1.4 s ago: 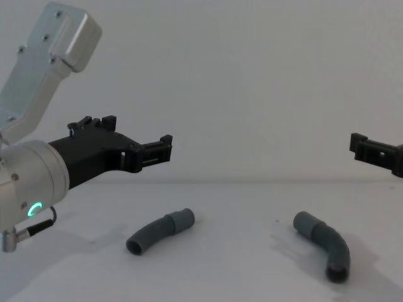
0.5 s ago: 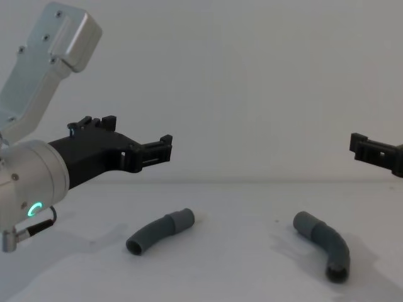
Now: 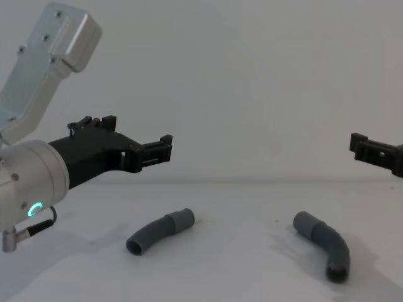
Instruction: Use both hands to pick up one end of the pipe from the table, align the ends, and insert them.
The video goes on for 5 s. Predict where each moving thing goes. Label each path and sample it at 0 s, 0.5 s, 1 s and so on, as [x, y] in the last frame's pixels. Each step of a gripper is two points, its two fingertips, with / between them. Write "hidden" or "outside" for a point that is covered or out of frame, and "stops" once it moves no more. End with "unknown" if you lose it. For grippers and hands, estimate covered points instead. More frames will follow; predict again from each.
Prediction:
left gripper: [167, 145]/[111, 124] [169, 150]/[114, 129] [171, 155]/[117, 133] [173, 160]/[120, 138] [174, 177]/[123, 156] [175, 195]/[126, 173] [176, 213]/[129, 191] [180, 219]/[134, 197] [182, 225]/[139, 202] [182, 229]/[139, 206] [181, 233]/[139, 211]

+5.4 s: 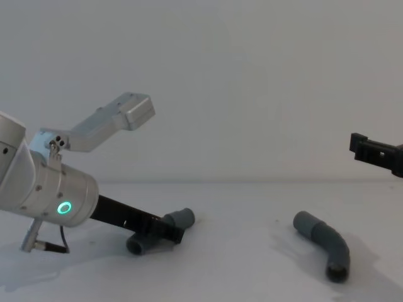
gray hose with white connector: [163, 230] [163, 230] [161, 229] [159, 229] [157, 227] stops
left gripper: [180, 237]/[140, 214] [178, 235]/[142, 215] [176, 234]/[144, 217] [174, 233]/[146, 218] [172, 233]/[148, 219] [170, 232]/[150, 220] [168, 231]/[153, 221] stops
right gripper: [354, 143]/[402, 139] [354, 143]/[402, 139] [354, 143]/[402, 139] [354, 143]/[402, 139] [354, 143]/[402, 139] [354, 143]/[402, 139] [354, 143]/[402, 139] [354, 143]/[402, 139] [349, 148]/[402, 142] [333, 179]/[387, 168] [314, 216]/[368, 200]

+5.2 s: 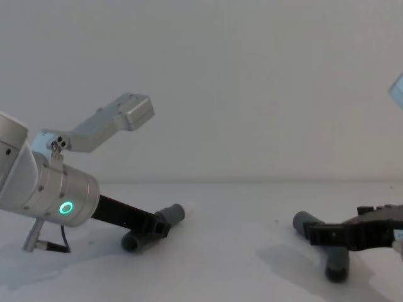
gray hose with white connector: [155, 226] [155, 226] [155, 226] [155, 226] [155, 226] [155, 226] [155, 226] [155, 218] [157, 197] [162, 178] [164, 178]
gray hose with wide socket: [326, 243] [326, 243] [326, 243] [326, 243] [326, 243] [327, 243] [332, 244] [326, 231] [309, 203] [291, 177] [285, 172]
left gripper: [167, 231]/[154, 221] [167, 231]/[154, 221] [167, 231]/[154, 221] [167, 231]/[154, 221] [167, 231]/[154, 221] [167, 231]/[154, 221] [167, 231]/[154, 221] [166, 224]/[154, 214] [167, 205]/[157, 194] [171, 187]/[161, 174] [171, 189]/[162, 172]
right gripper: [307, 231]/[360, 213] [305, 235]/[360, 219] [302, 238]/[355, 225] [306, 241]/[352, 229] [310, 245]/[349, 233] [316, 247]/[345, 237] [327, 244]/[338, 237] [321, 232]/[333, 224] [306, 205]/[319, 196] [288, 179]/[303, 171] [282, 174]/[298, 164]

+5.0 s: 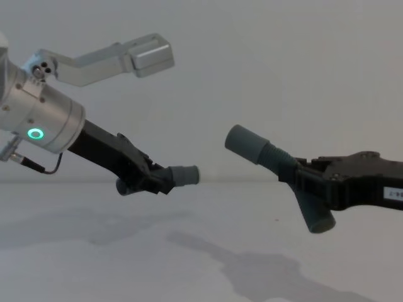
gray hose with white connector: [164, 178] [165, 180] [161, 180] [166, 178] [169, 180] [168, 185] [165, 189] [163, 188] [162, 186] stops
gray hose with wide socket: [285, 172] [292, 171] [309, 184] [311, 193] [306, 204] [303, 214] [301, 220] [299, 223] [297, 223] [294, 223] [293, 221]
left gripper: [171, 189]/[162, 172] [163, 193]/[160, 173] [158, 193]/[158, 172] [162, 190]/[164, 167] [164, 193]/[167, 168] [163, 197]/[166, 173] [160, 202]/[164, 177] [159, 201]/[162, 176] [157, 199]/[160, 174] [157, 197]/[160, 172] [160, 198]/[162, 174]
right gripper: [282, 174]/[298, 164] [292, 175]/[307, 160] [314, 192]/[326, 171] [314, 202]/[323, 180] [307, 212]/[313, 192] [305, 222]/[310, 201] [303, 228]/[308, 208] [300, 231]/[305, 212] [298, 231]/[303, 212] [296, 231]/[301, 212] [294, 229]/[299, 211]

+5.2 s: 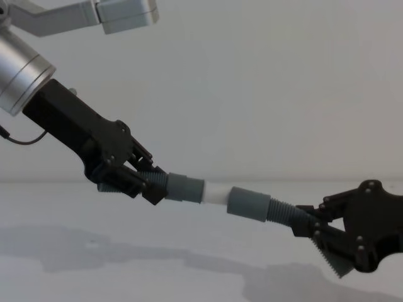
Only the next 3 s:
gray hose with wide socket: [292, 221] [291, 221] [290, 223] [288, 224] [285, 224] stops
right gripper: [293, 228]/[298, 210] [291, 228]/[296, 210] [290, 231]/[295, 213] [289, 231]/[294, 213] [286, 230]/[291, 212] stops

